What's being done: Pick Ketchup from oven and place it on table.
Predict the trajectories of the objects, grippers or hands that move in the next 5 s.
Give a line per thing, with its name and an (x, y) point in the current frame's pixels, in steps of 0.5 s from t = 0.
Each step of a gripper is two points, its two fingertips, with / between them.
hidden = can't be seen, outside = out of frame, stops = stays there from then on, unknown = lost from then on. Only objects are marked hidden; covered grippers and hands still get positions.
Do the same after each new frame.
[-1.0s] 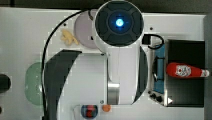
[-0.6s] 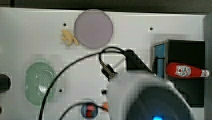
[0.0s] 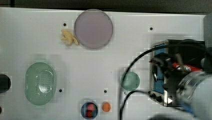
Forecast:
red ketchup bottle: (186, 71) (186, 71) (186, 71) (186, 71) (187, 71) (192, 70) (189, 54) hidden (109, 56) (116, 64) (116, 65)
gripper: (170, 87)/(160, 63) (192, 86)/(188, 66) (192, 84)/(191, 66) (186, 80)/(187, 63) (183, 77)/(184, 65) (190, 78)/(189, 64) (189, 61)/(184, 43) (121, 50)/(109, 36) (104, 69)/(94, 60) (116, 77)/(109, 69) (118, 78)/(109, 68)

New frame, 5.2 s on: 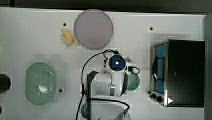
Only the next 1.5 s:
gripper: (117, 76)/(109, 65) (115, 76)/(106, 64) (117, 59)/(102, 42) (127, 62)/(108, 40)

